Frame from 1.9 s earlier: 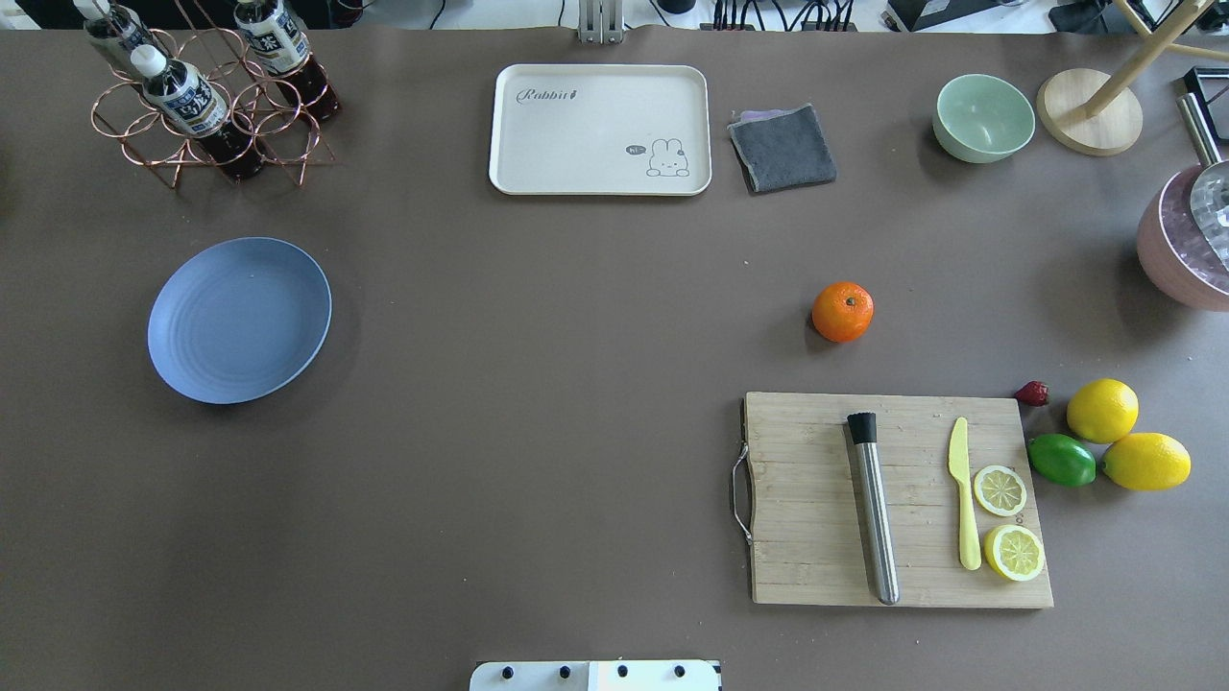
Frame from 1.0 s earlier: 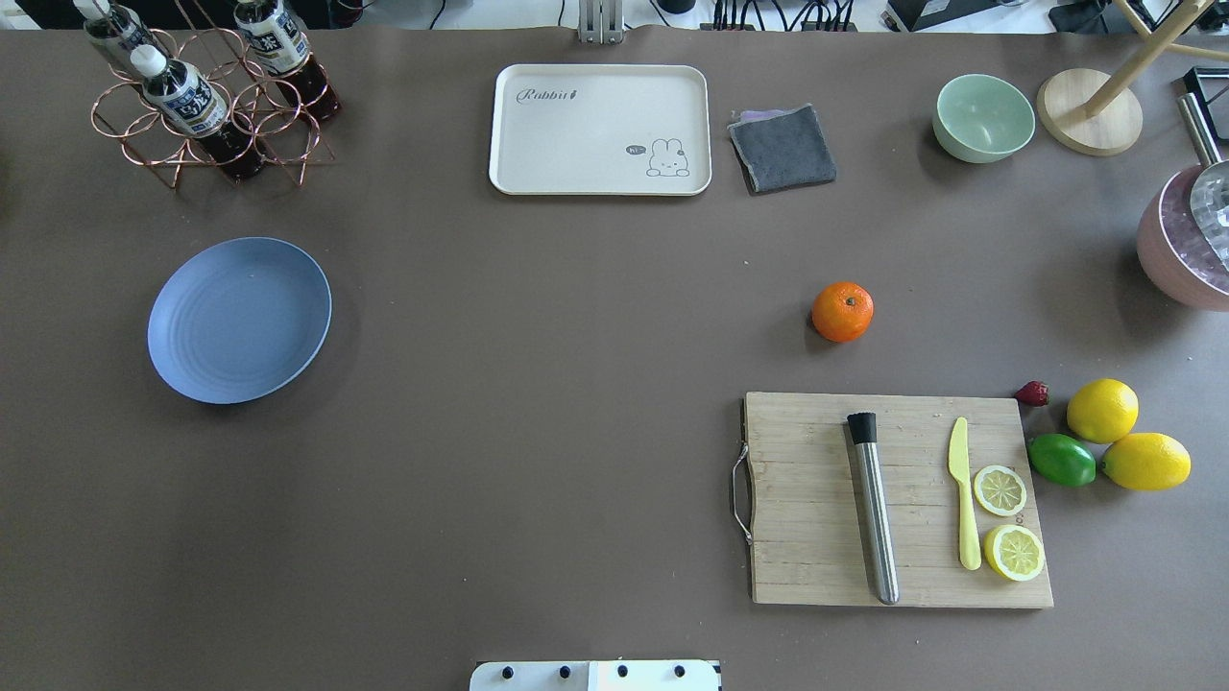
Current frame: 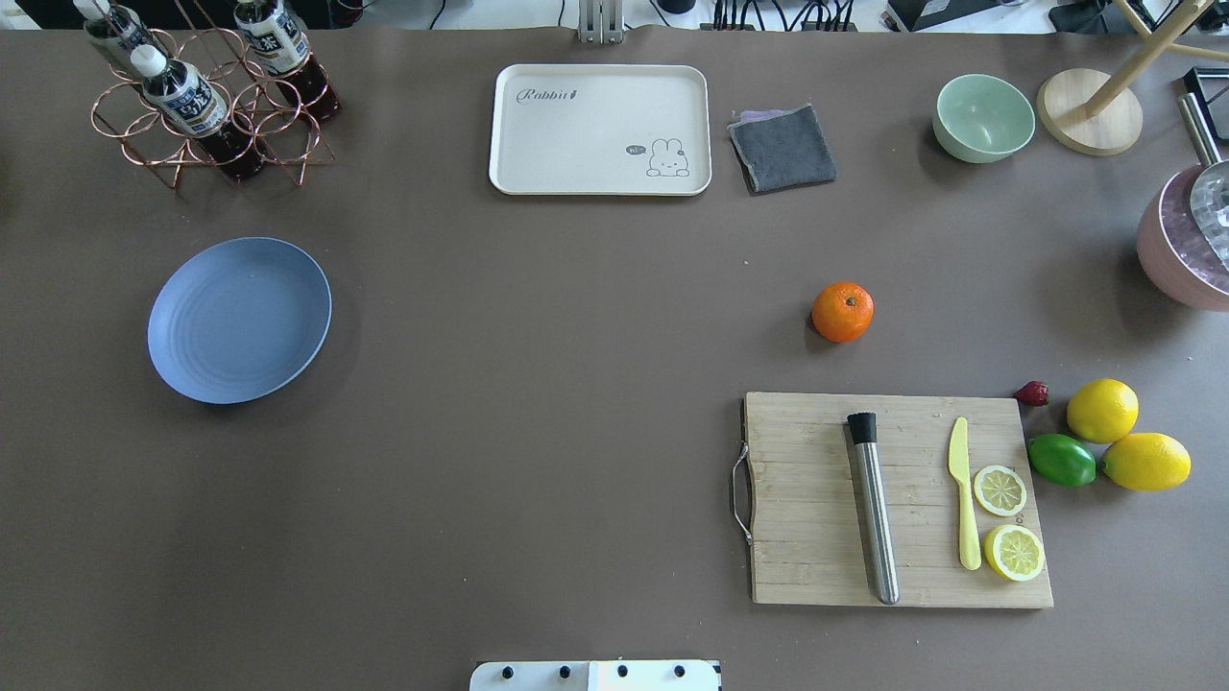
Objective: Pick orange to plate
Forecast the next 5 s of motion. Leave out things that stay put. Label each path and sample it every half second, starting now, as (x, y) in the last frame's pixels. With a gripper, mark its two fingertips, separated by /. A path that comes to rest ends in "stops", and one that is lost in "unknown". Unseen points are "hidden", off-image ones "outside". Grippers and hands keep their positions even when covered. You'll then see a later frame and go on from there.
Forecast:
robot's left gripper: outside outside outside outside outside outside outside outside outside/(39, 294) (106, 323)/(162, 326) (142, 319)/(197, 322)

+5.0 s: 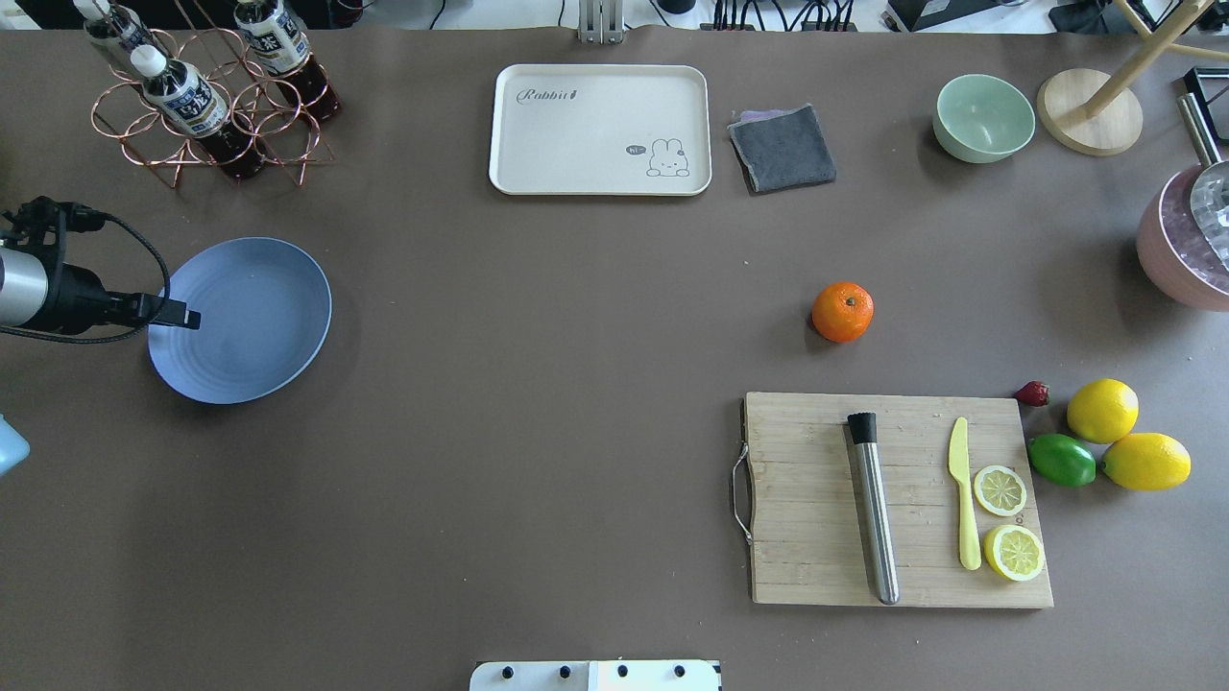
blue plate: (240, 321) (242, 321) (251, 325) (274, 278) (364, 263) (496, 292) (568, 321) (603, 333) stops
robot's left gripper: (142, 319)/(196, 322) (162, 323)/(189, 324) (178, 321)/(183, 321) (182, 275)/(185, 274) (277, 260)/(280, 260) (406, 302)/(409, 301) (500, 348)/(503, 347) (515, 352)/(520, 350) (488, 322)/(529, 305) (426, 255)/(488, 229) (378, 223)/(443, 199)
robot's right gripper: outside outside outside outside outside (1136, 201)/(1211, 215) (980, 201)/(1056, 216) (915, 214)/(991, 229) (888, 239)/(964, 251) (848, 275)/(920, 281) (816, 299)/(884, 302)

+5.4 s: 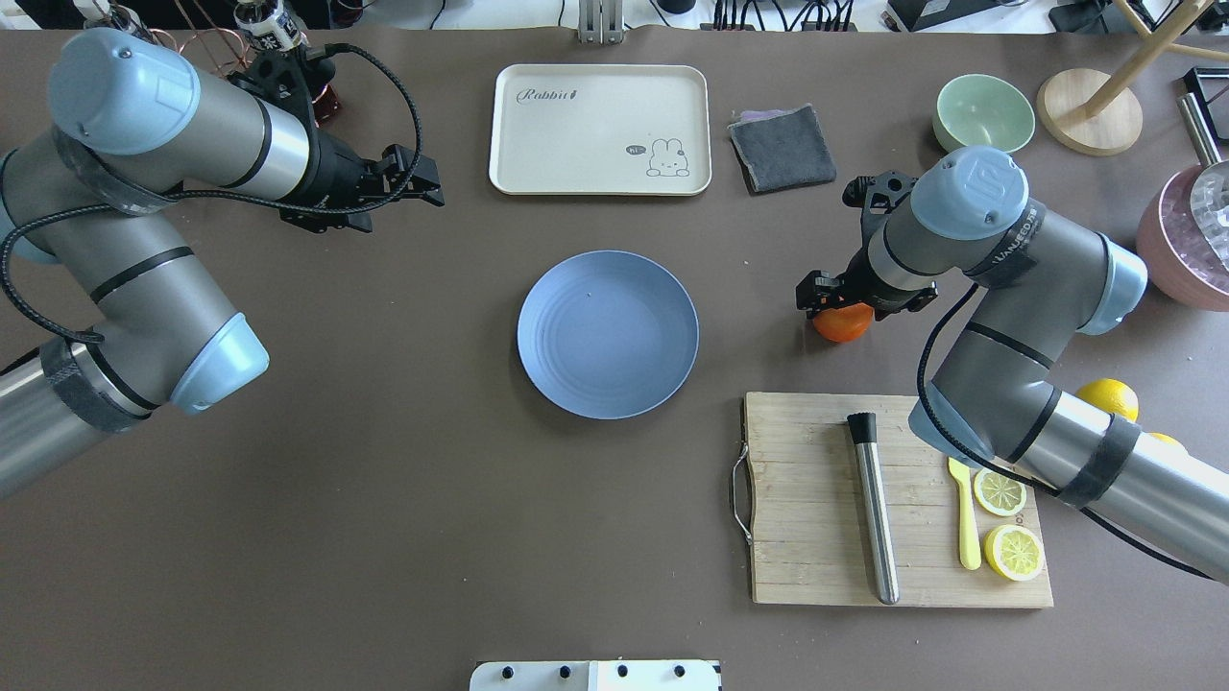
orange: (841, 311) (809, 291) (746, 286) (645, 310) (608, 322) (606, 332) stops
robot's left gripper: (372, 222)/(438, 199) (370, 220)/(436, 197) (265, 182)/(335, 178) (211, 160)/(282, 161) (185, 148)/(257, 148) (178, 145)/(251, 144) (173, 148)/(245, 147) (135, 177)/(207, 176) (67, 191)/(142, 191) outside outside
robot's right gripper: (809, 311)/(874, 312) (804, 297)/(857, 299) (718, 280)/(773, 287) (604, 306)/(662, 311) (580, 322)/(635, 324) (575, 339)/(630, 341) (570, 296)/(641, 301) (652, 254)/(735, 260) (908, 224)/(990, 212) (1185, 230)/outside outside

